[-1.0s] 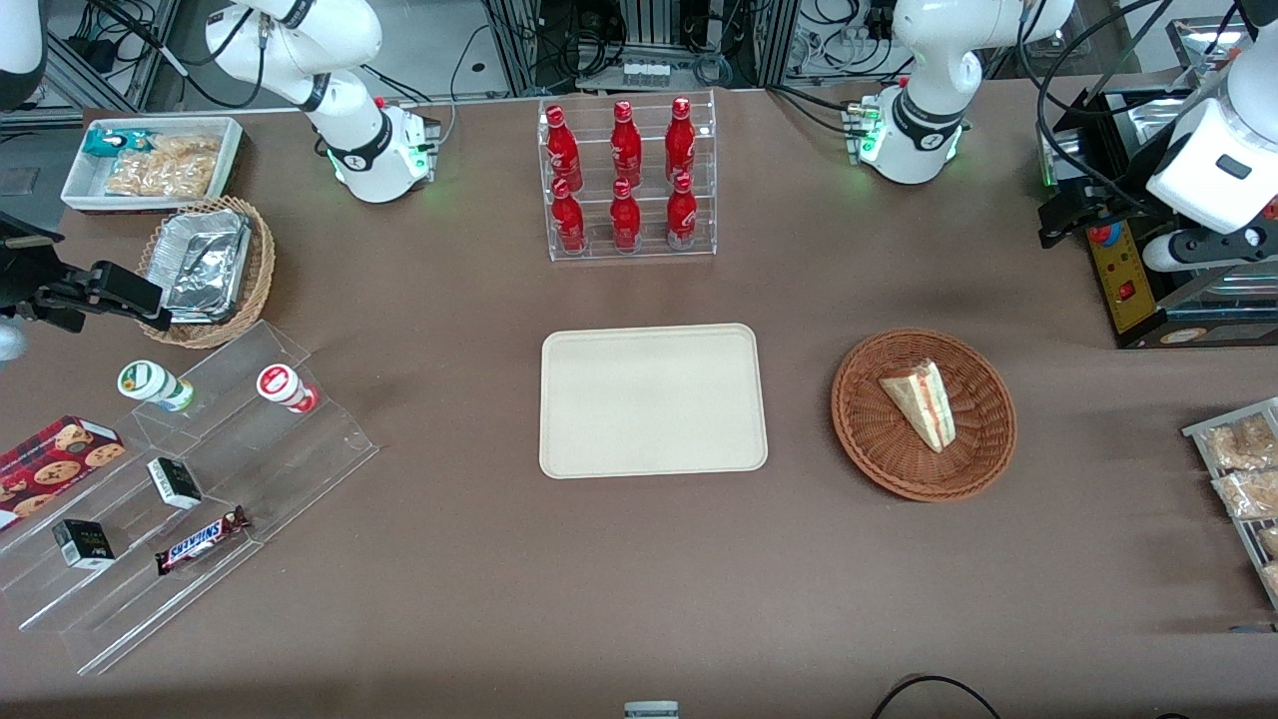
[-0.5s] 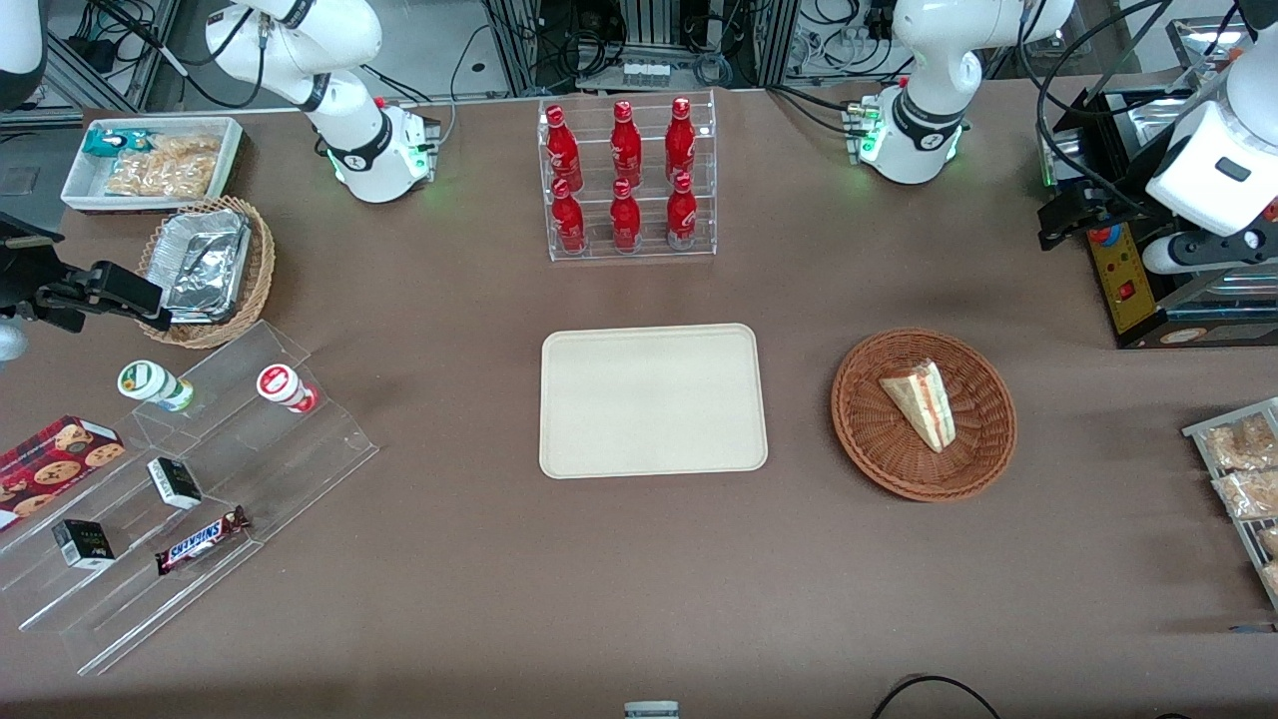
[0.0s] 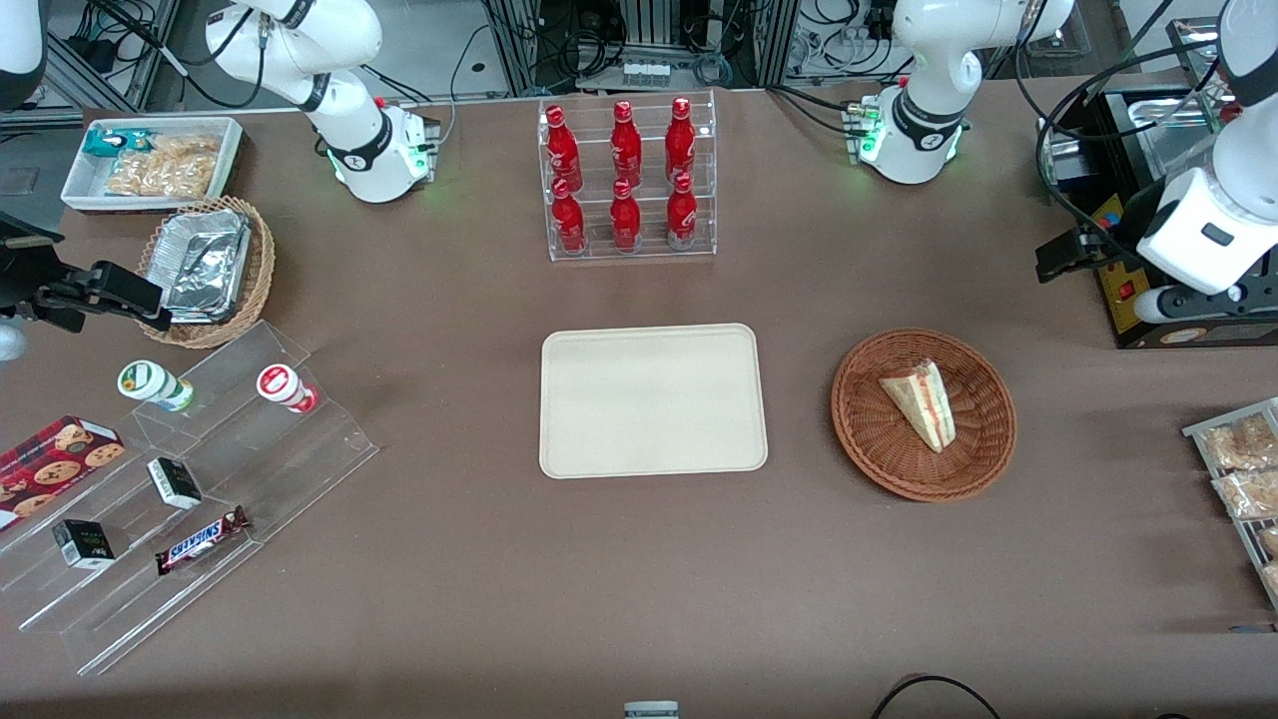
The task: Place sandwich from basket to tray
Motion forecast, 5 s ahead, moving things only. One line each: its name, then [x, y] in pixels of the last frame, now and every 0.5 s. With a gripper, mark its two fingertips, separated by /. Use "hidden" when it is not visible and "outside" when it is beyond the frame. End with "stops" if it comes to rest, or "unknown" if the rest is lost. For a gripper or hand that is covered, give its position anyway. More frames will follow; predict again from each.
wrapped triangular sandwich: [921, 403] [921, 403] [921, 403] [921, 403] [921, 403] [921, 403] [921, 403] [921, 405] [921, 407] [876, 418] [831, 429]
gripper: [1043, 276]/[1121, 265] [1012, 332]/[1080, 315] [915, 365]/[969, 336] [893, 384]/[940, 353] [891, 389]/[936, 360] [906, 394]/[951, 365] [907, 403]/[946, 376] [907, 401]/[938, 380] [918, 397]/[927, 392] [914, 415]/[922, 411] [826, 407]/[836, 406]

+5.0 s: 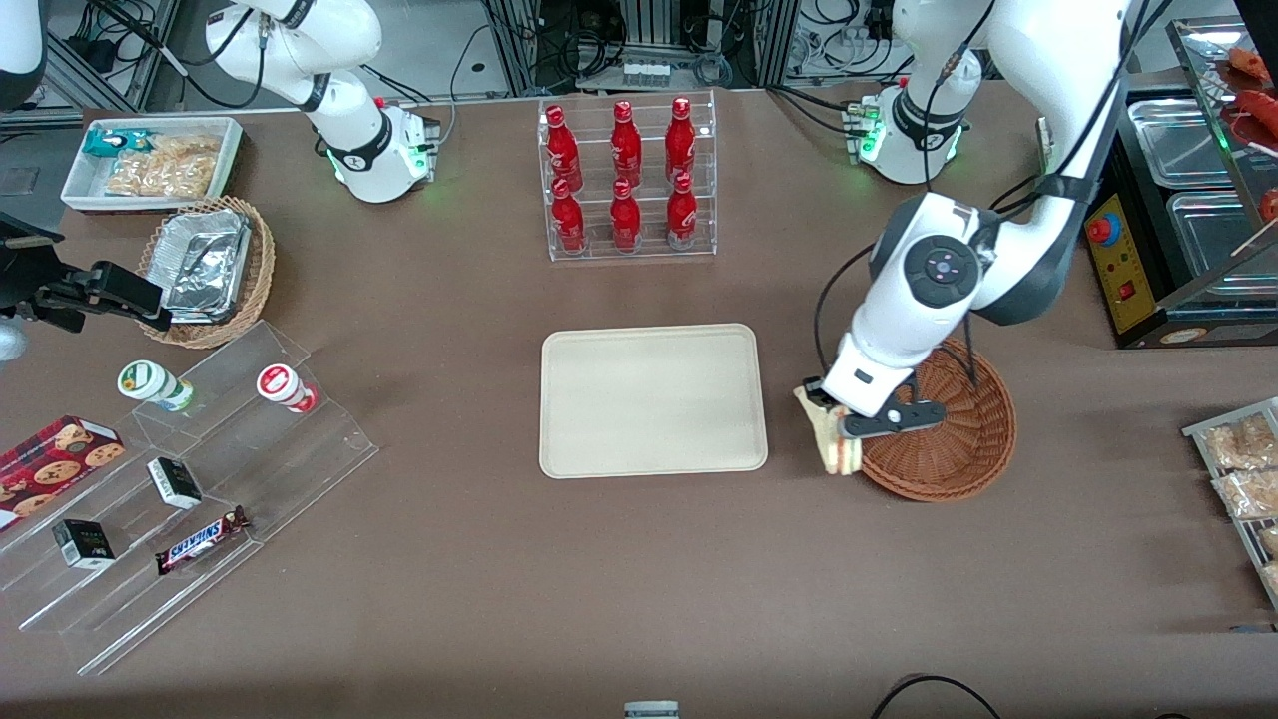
wrapped triangular sandwich: [831, 429] [731, 413] [695, 417] [683, 412] [671, 407] [659, 401] stops
gripper: [826, 407]/[836, 406] [726, 386]/[735, 385] [689, 398]/[698, 397] [674, 393]/[683, 392] [654, 388]/[673, 386] [642, 391]/[687, 386] [653, 416]/[708, 408] [730, 426]/[790, 406] [852, 386]/[922, 369] [1006, 323]/[1086, 310] [1051, 255]/[1137, 239]

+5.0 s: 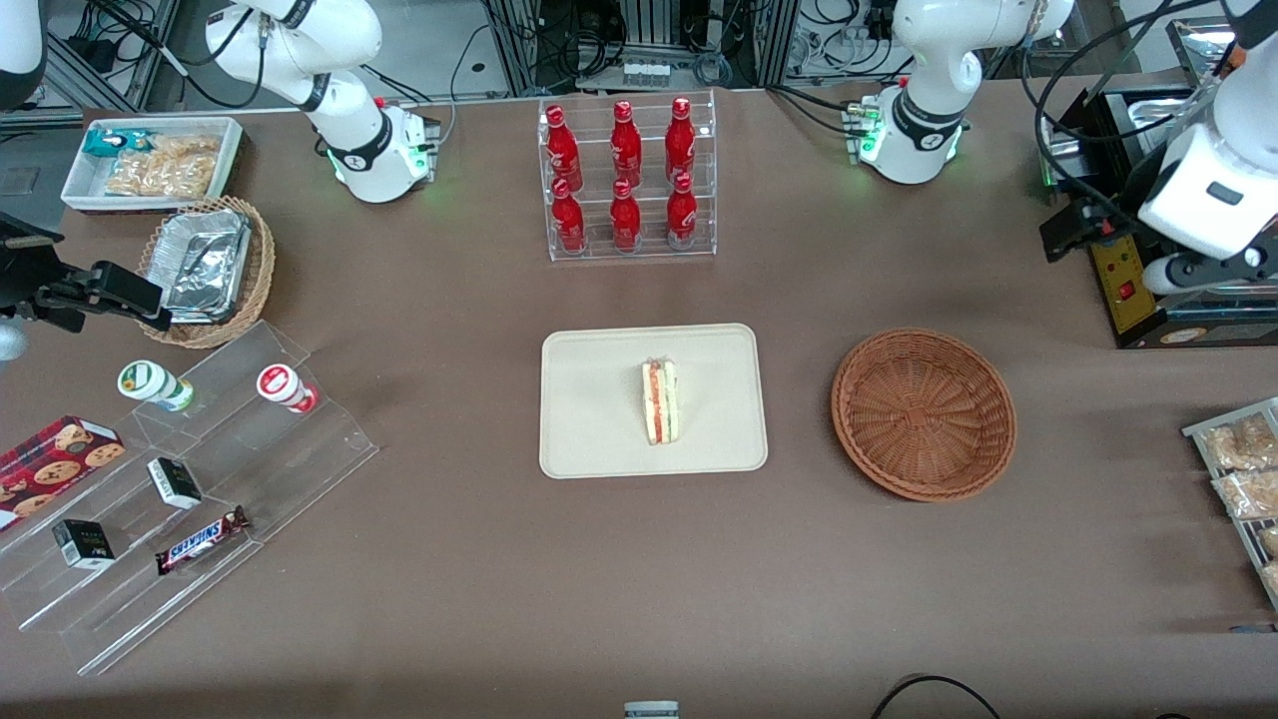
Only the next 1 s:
gripper: [1051, 255]/[1137, 239] [1070, 231]/[1160, 223] [1047, 242]/[1132, 237]

